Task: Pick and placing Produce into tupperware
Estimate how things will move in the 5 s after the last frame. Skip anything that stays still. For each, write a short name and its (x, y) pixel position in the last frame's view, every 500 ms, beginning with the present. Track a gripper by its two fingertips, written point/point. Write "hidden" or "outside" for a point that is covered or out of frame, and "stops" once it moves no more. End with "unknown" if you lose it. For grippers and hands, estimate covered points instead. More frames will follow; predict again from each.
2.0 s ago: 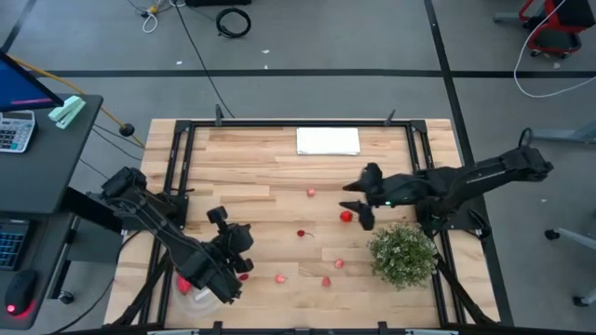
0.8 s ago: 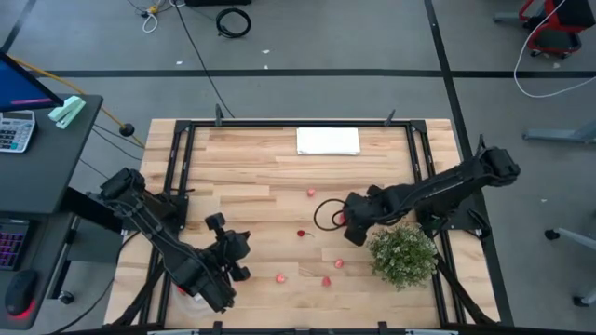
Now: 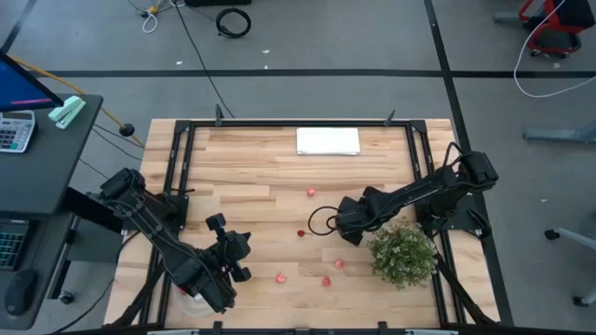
robot's right gripper: (353, 218)/(359, 209) (356, 209)/(356, 209) (349, 212)/(349, 212) (348, 219)/(349, 215) (347, 223)/(346, 213) (346, 212)/(345, 202) (339, 216)/(342, 206) (343, 223)/(341, 212) (328, 223)/(327, 211) (319, 217)/(321, 206) (318, 202)/(322, 192)

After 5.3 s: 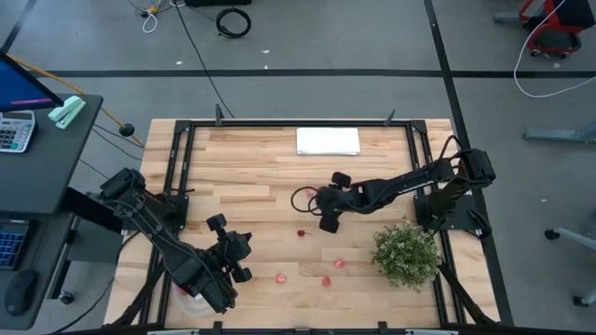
red strawberry: hidden hidden hidden hidden hidden hidden hidden hidden (305, 226) (272, 243) (236, 267)
robot's left gripper: (251, 233)/(252, 234) (251, 233)/(252, 234) (251, 233)/(252, 234) (251, 233)/(251, 234) (251, 233)/(252, 234) (251, 233)/(252, 234) (251, 233)/(251, 234) (251, 233)/(252, 233) (249, 202)/(250, 203) (228, 145)/(230, 146) (237, 134)/(237, 135)
robot's right gripper: (318, 208)/(321, 197) (320, 220)/(318, 205) (336, 218)/(330, 202) (336, 220)/(330, 204) (336, 222)/(331, 205) (339, 221)/(336, 206) (336, 221)/(335, 207) (324, 221)/(328, 210) (298, 233)/(301, 222) (273, 253)/(276, 240) (230, 276)/(230, 262)

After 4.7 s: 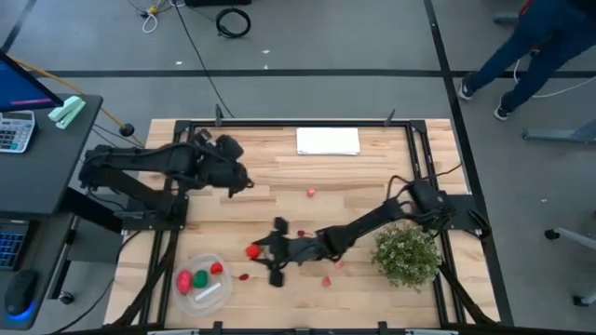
red strawberry: (253, 251) (224, 278) (221, 283) (218, 288) (218, 289) (219, 289) (219, 289) (219, 289) (220, 289) hidden hidden
clear round tupperware: (203, 285) (203, 285) (203, 285) (203, 285) (203, 285) (203, 285) (203, 285) (203, 285) (204, 284) (208, 273) (210, 268)
large pink oval fruit: (184, 282) (184, 282) (184, 282) (184, 282) (184, 282) (184, 282) hidden hidden hidden hidden (192, 267)
robot's left gripper: (234, 151)/(235, 152) (236, 130)/(237, 130) (244, 132)/(245, 133) (242, 128)/(242, 129) (230, 135)/(231, 136) (207, 180)/(208, 180) (202, 241)/(203, 241) (199, 267)/(200, 267) (208, 266)/(208, 266) (217, 241)/(217, 241) (232, 216)/(233, 216)
robot's right gripper: (249, 259)/(251, 245) (223, 287)/(222, 272) (216, 296)/(215, 282) (215, 294)/(213, 277) (220, 281)/(219, 261) (254, 271)/(254, 254) (275, 279)/(274, 278) (272, 273)/(272, 272) stops

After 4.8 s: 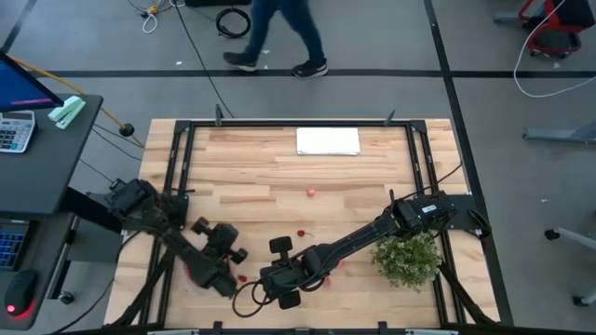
red strawberry: hidden (225, 277) (227, 275) (229, 272) (236, 265) (249, 253) (263, 242) stops
clear round tupperware: (210, 267) (210, 268) (212, 267) (214, 264) (221, 258) (236, 245) (250, 233) stops
red strawberry: hidden (223, 253) hidden hidden hidden hidden hidden (250, 213) stops
large pink oval fruit: (192, 267) hidden hidden hidden (203, 257) (218, 247) (234, 237) stops
robot's left gripper: (230, 225)/(230, 226) (224, 236)/(224, 236) (213, 263)/(213, 263) (220, 256)/(220, 256) (241, 253)/(241, 253) (258, 231)/(258, 231) (256, 208)/(257, 208) (244, 208)/(244, 208) (236, 215)/(237, 216) (236, 208)/(236, 210) (236, 209)/(236, 210)
robot's right gripper: (272, 272)/(272, 271) (272, 272)/(272, 272) (273, 278)/(273, 278) (272, 278)/(272, 278) (272, 278)/(272, 278) (273, 278)/(272, 277) (293, 254)/(293, 254) (296, 213)/(296, 213) (302, 198)/(302, 198) (319, 202)/(320, 201) (311, 202)/(314, 194)

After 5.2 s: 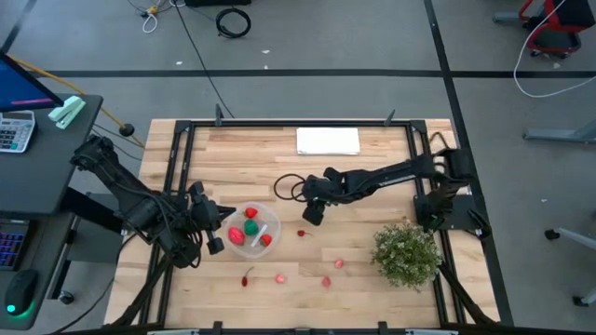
robot's right gripper: (308, 202)/(313, 193) (306, 197)/(312, 188) (307, 196)/(313, 188) (306, 193)/(310, 189) (287, 199)/(288, 198) (268, 222)/(269, 220) (271, 222)/(273, 218) (256, 233)/(258, 229) (266, 232)/(268, 226) (275, 241)/(278, 232) (331, 284)/(334, 273)

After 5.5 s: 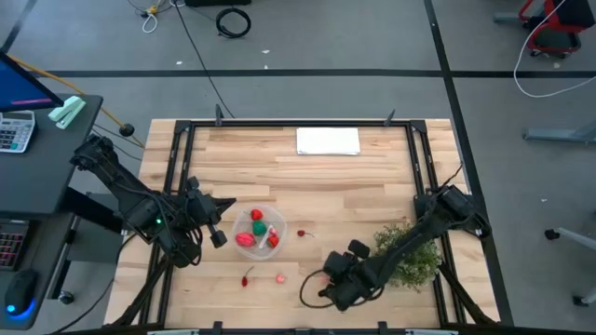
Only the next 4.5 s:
robot's right gripper: (332, 271)/(337, 262) (332, 266)/(337, 257) (330, 283)/(334, 273) (326, 293)/(329, 283) (317, 292)/(320, 282) (317, 292)/(320, 282) (317, 292)/(320, 282) (319, 293)/(322, 284) (316, 285)/(318, 281) (268, 235)/(271, 231)

